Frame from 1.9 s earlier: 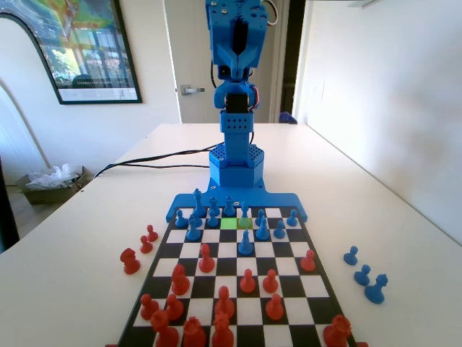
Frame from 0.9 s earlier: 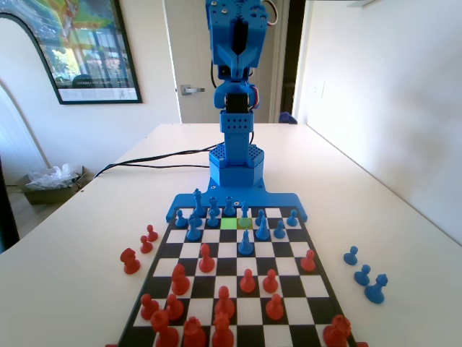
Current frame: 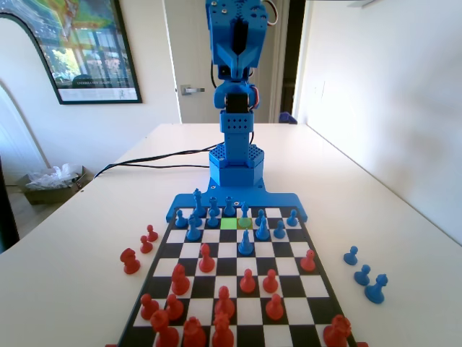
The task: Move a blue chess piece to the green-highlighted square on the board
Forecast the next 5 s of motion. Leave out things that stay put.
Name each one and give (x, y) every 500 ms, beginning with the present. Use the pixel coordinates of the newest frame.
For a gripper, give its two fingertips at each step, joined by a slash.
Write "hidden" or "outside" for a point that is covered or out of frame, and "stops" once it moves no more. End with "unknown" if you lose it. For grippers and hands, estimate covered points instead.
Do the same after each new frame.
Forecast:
gripper: (239, 103)/(239, 102) (240, 103)/(240, 102) (246, 76)/(246, 76) (238, 106)/(239, 106) (242, 153)/(245, 153) (238, 198)/(246, 199) (238, 207)/(246, 208) (244, 215)/(251, 216) (244, 218)/(252, 219) (241, 225)/(249, 226) (243, 228)/(247, 228)

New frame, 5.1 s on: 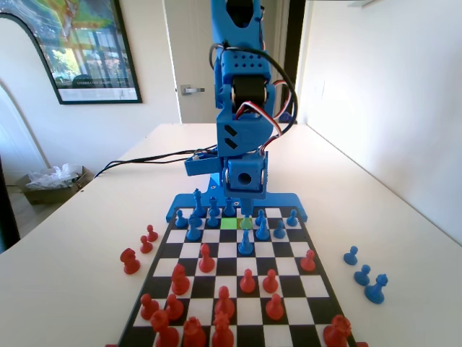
blue chess piece: (246, 217) (241, 211) (237, 210) (234, 212) (230, 215) stops
gripper: (243, 228)/(247, 228) (237, 218)/(240, 219) (226, 217)/(229, 217) (224, 224)/(227, 225) (226, 227)/(229, 227) (226, 227)/(236, 229) (231, 220)/(241, 222) (243, 203)/(244, 203) (255, 145)/(255, 145) (243, 105)/(243, 105) (239, 108)/(239, 107)

